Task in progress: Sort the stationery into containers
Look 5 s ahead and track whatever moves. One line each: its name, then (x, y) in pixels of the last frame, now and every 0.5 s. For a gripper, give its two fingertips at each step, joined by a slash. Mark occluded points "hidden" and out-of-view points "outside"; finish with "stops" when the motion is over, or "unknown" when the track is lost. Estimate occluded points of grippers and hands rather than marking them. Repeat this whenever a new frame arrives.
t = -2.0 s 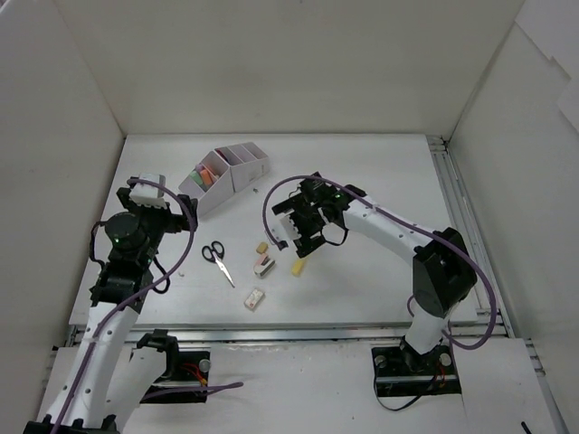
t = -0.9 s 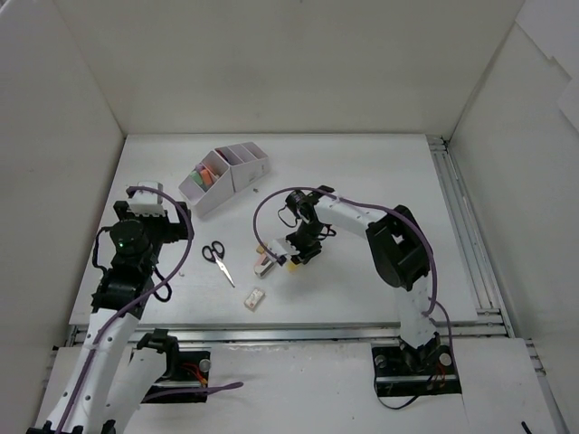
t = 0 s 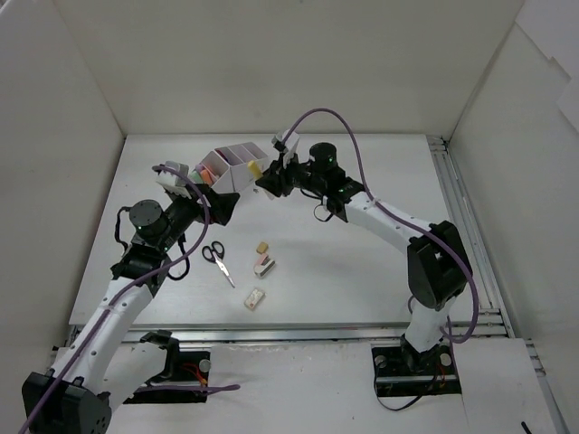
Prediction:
yellow highlighter: (259, 175) (244, 194) (241, 193) (219, 182) (195, 165) (202, 177) (205, 186) stops
black-handled scissors: (217, 260) (217, 260) (217, 260) (217, 260) (217, 260) (217, 260) (217, 260) (217, 260) (217, 260) (225, 258) (231, 225)
robot's left gripper: (212, 186)/(240, 194) (229, 182)/(248, 184) (239, 178)/(245, 179) (217, 167)/(221, 167) (195, 155)/(198, 155) (198, 154)/(203, 154) (172, 167)/(200, 161) (138, 232)/(164, 209) (129, 257)/(152, 230) (138, 252)/(163, 227) (194, 232)/(215, 220)
robot's right gripper: (255, 183)/(258, 179) (239, 197)/(242, 194) (236, 196)/(238, 193) (243, 200)/(262, 183) (288, 178)/(317, 169) (294, 188)/(321, 179) (273, 208)/(299, 192) (218, 264)/(238, 244) (220, 273)/(228, 265) (229, 269)/(230, 268) (237, 238)/(238, 238)

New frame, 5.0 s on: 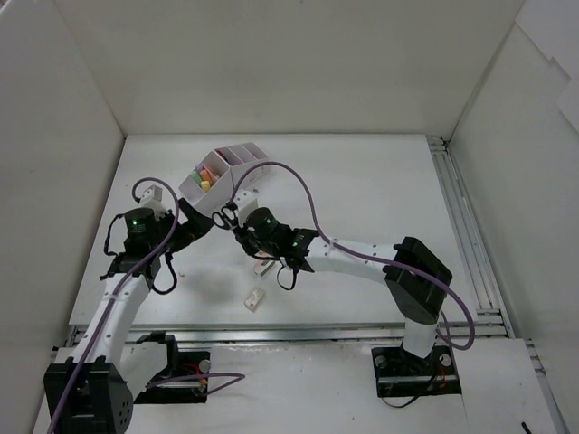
black-handled scissors: (231, 225) (230, 222) (229, 218) (225, 201) (223, 145) (228, 111) (253, 125) (247, 137) (238, 131) (230, 126) (236, 148)
robot's left gripper: (191, 234)/(213, 221) (212, 220)/(225, 212) (223, 213)/(227, 211) (225, 198)/(226, 198) (222, 123)/(222, 123) (229, 100)/(229, 100) (254, 113)/(255, 114) (246, 129)/(247, 129) (236, 106)/(237, 106) (229, 116)/(230, 116) (224, 129)/(237, 129)
robot's right gripper: (237, 238)/(238, 238) (241, 240)/(242, 240) (234, 233)/(235, 233) (229, 237)/(245, 225) (281, 198)/(311, 186) (314, 179)/(343, 172) (325, 174)/(355, 169) (323, 178)/(351, 173) (319, 178)/(346, 174) (316, 179)/(343, 175) (307, 185)/(334, 177)

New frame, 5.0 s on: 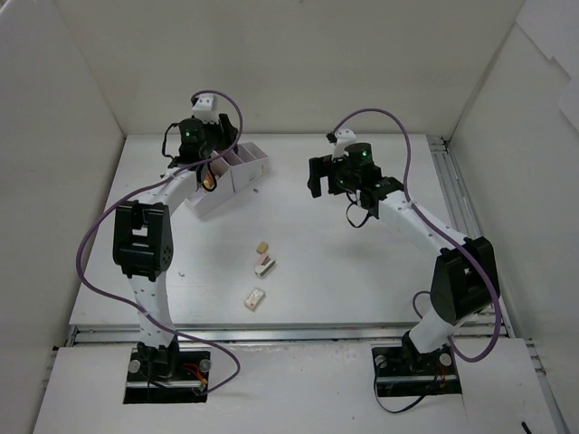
pink mini stapler: (264, 265) (264, 265) (264, 265) hidden (250, 266) (249, 267) (252, 271) (253, 272) (255, 269) (259, 268) (252, 269)
robot's left gripper: (225, 128)/(236, 129) (210, 126)/(238, 127) (197, 183)/(226, 181) (178, 221)/(208, 215) (183, 225)/(213, 220) (190, 225)/(220, 224) (185, 227)/(215, 226) (183, 227)/(214, 226) (188, 229)/(218, 228) (202, 227)/(230, 230) (223, 232)/(245, 234)
robot's right gripper: (308, 184)/(335, 177) (289, 207)/(312, 189) (267, 275)/(273, 249) (263, 284)/(267, 261) (266, 271)/(266, 271) (258, 275)/(259, 249) (249, 270)/(241, 242) (250, 270)/(249, 268) (254, 268)/(254, 266) (260, 247)/(260, 247) (261, 255)/(265, 236)

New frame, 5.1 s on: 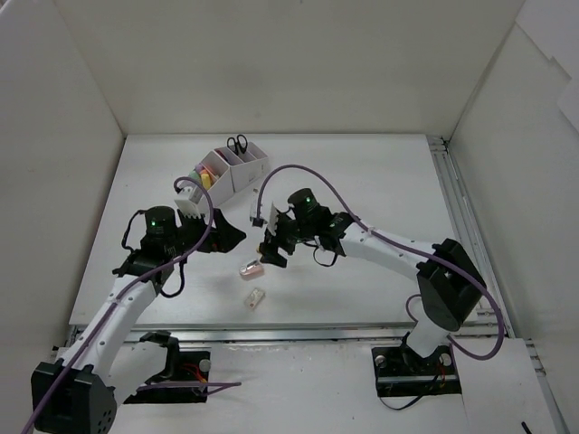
pink mini stapler: (252, 269) (252, 269) (252, 269) (249, 264) (251, 225) (248, 213) (248, 208) (250, 205) (237, 251) (235, 256) (235, 256)
robot's left gripper: (222, 232)/(245, 233) (196, 235)/(224, 235) (192, 237)/(220, 235) (197, 237)/(225, 235) (227, 224)/(247, 236) (245, 206)/(259, 219) (256, 205)/(260, 212) (257, 203)/(259, 210) (235, 190)/(235, 190) (208, 209)/(227, 203) (226, 259)/(244, 255)
robot's right gripper: (260, 261)/(263, 238) (251, 279)/(249, 252) (252, 280)/(250, 260) (251, 273)/(251, 267) (254, 224)/(255, 219) (251, 223)/(252, 218) (249, 221)/(250, 215) (251, 220)/(253, 209) (259, 221)/(260, 207) (266, 226)/(276, 209) (291, 217)/(316, 203)

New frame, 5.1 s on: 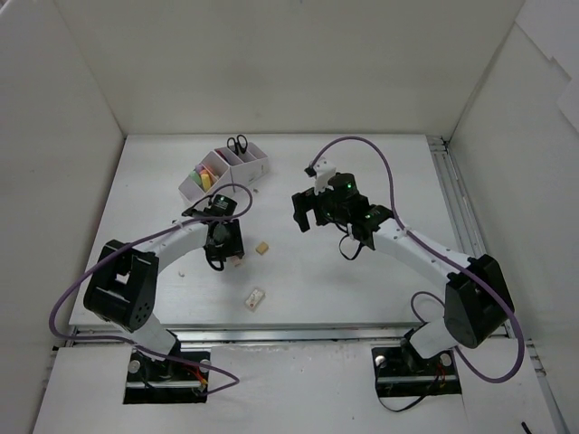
pink mini stapler: (235, 256) (216, 222) (194, 183) (193, 191) (192, 194) (191, 197) (191, 197) (191, 197) hidden (191, 197) (191, 197)
white eraser: (254, 298) (254, 298) (254, 298) (254, 298) (254, 298) (254, 298) hidden hidden hidden (198, 191) (197, 194)
robot's left gripper: (231, 259)/(240, 257) (218, 224)/(222, 222) (195, 182)/(199, 181) (189, 188)/(198, 184) (190, 207)/(217, 198) (239, 287)/(266, 296) (253, 299)/(261, 303) (238, 248)/(244, 248) (192, 190)/(197, 187) (193, 192)/(198, 189) (181, 195)/(206, 183)
robot's right gripper: (294, 217)/(319, 203) (304, 213)/(330, 200) (312, 207)/(339, 196) (315, 206)/(342, 196) (315, 210)/(342, 200) (323, 226)/(350, 215) (329, 231)/(356, 220) (334, 223)/(363, 217) (335, 201)/(366, 198) (342, 198)/(373, 195) (319, 216)/(346, 203)

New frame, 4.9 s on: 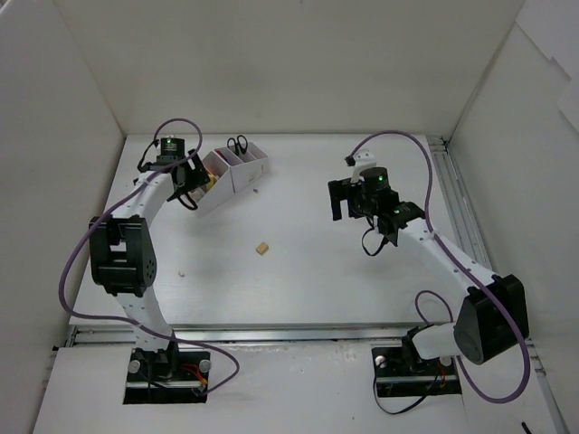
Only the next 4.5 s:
small tan eraser: (261, 248) (261, 248) hidden hidden (277, 135) (260, 151) hidden hidden hidden hidden
robot's left gripper: (183, 193)/(205, 182) (163, 210)/(191, 194) (152, 240)/(181, 222) (152, 240)/(181, 221) (148, 231)/(176, 212) (153, 213)/(180, 195) (157, 213)/(183, 197) (155, 210)/(182, 194) (151, 209)/(179, 192) (156, 225)/(183, 207)
robot's right gripper: (331, 206)/(360, 199) (269, 251)/(288, 229) (257, 255)/(262, 248) (258, 237)/(262, 233) (274, 138)/(278, 135) (256, 153)/(259, 151) (252, 155)/(260, 148) (247, 156)/(265, 142) (271, 160)/(295, 149) (309, 196)/(337, 190)

